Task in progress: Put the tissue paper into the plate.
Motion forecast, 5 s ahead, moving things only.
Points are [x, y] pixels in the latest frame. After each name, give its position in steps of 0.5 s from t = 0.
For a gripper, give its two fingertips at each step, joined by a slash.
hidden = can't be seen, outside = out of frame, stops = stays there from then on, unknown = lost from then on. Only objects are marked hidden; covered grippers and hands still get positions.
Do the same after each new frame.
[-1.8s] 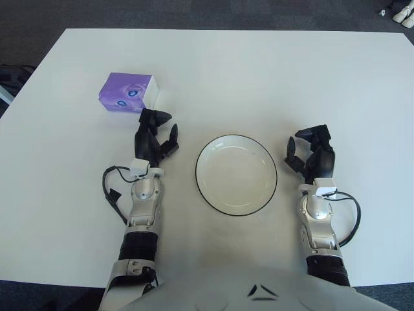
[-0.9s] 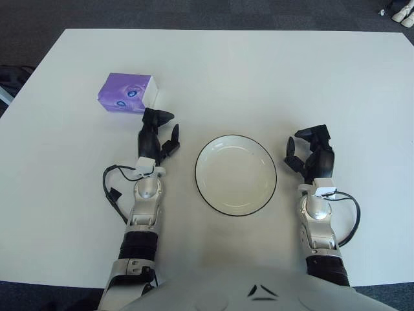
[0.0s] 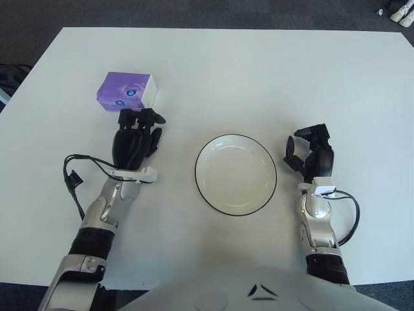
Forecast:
left gripper: [160, 128]/[165, 122] [163, 130]/[158, 101] [159, 119]/[147, 69] [151, 108]/[137, 46] [148, 106]/[140, 45] [148, 107]/[149, 51] [147, 110]/[150, 59] [151, 113]/[153, 66] [153, 111]/[154, 68] [155, 110]/[155, 70] [154, 109]/[156, 77]

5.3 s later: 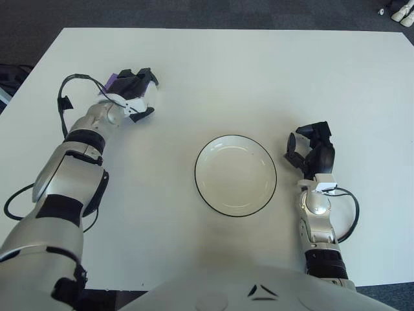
left gripper: [153, 109]/[158, 84] [153, 108]/[159, 86] [152, 107]/[158, 85] [149, 100]/[149, 80] [141, 89]/[136, 73] [137, 80]/[135, 67] [144, 79]/[143, 66] [156, 86]/[156, 72] [154, 91]/[159, 78] [141, 86]/[151, 77] [133, 88]/[147, 75]

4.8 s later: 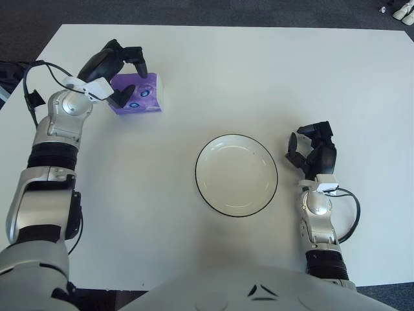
left gripper: [134, 86]/[146, 77] [132, 92]/[150, 71] [133, 101]/[155, 67] [134, 111]/[155, 63] [137, 112]/[156, 63] [143, 116]/[162, 68] [151, 119]/[168, 73] [159, 118]/[173, 74] [161, 117]/[174, 73] [159, 112]/[171, 77] [154, 107]/[166, 86]

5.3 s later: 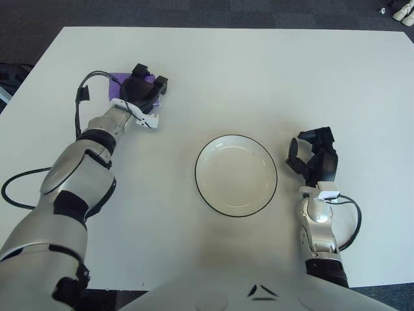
purple tissue pack: [135, 90] [131, 91] [127, 91] [124, 93] [128, 84] [132, 74] [132, 63] [142, 64] [143, 82] [142, 104] [140, 105]
left gripper: [151, 105]/[164, 93] [148, 106]/[161, 97] [145, 106]/[157, 98] [144, 101]/[153, 92] [145, 94]/[152, 82] [147, 87]/[151, 73] [149, 79]/[149, 63] [156, 85]/[159, 76] [155, 102]/[158, 94] [152, 121]/[154, 113] [149, 122]/[151, 114]

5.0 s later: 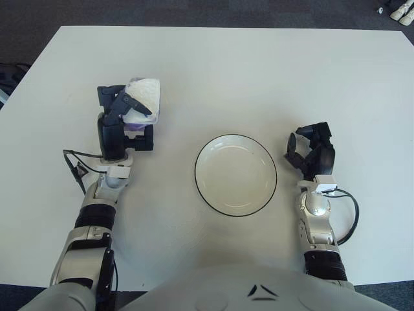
purple tissue pack: [140, 105] [174, 100] [208, 95] [242, 89] [245, 94] [246, 103] [246, 113] [245, 121] [243, 129] [241, 136] [237, 143]
white plate with dark rim: [236, 175] [236, 175] [236, 175] [236, 175] [236, 175] [236, 175] [237, 175] [237, 176] [237, 178] [236, 180] [235, 185]
left gripper: [149, 122]/[151, 114] [175, 119]/[182, 112] [201, 115]/[212, 111] [226, 111]/[243, 109] [230, 115]/[246, 112] [230, 121]/[246, 120] [229, 128]/[245, 129] [228, 134]/[245, 138] [228, 141]/[243, 146] [225, 148]/[240, 156] [221, 155]/[235, 164]

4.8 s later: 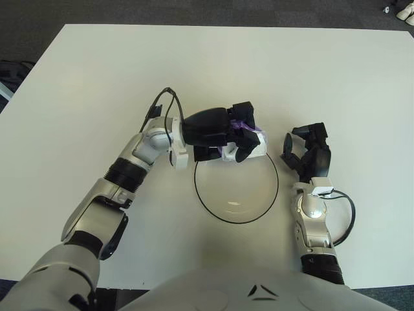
purple tissue pack: [240, 141] [234, 146] [226, 147] [225, 151] [221, 151] [220, 147] [219, 144] [222, 140] stops
white plate with dark rim: [236, 182] [234, 190] [234, 192] [236, 205] stops
left gripper: [224, 152]/[238, 161] [217, 159]/[231, 168] [215, 161]/[230, 163] [219, 170]/[252, 153] [212, 168]/[265, 130] [207, 171]/[265, 128] [207, 169]/[264, 124] [207, 161]/[259, 114] [203, 153]/[248, 108] [200, 151]/[242, 108] [199, 150]/[241, 110]

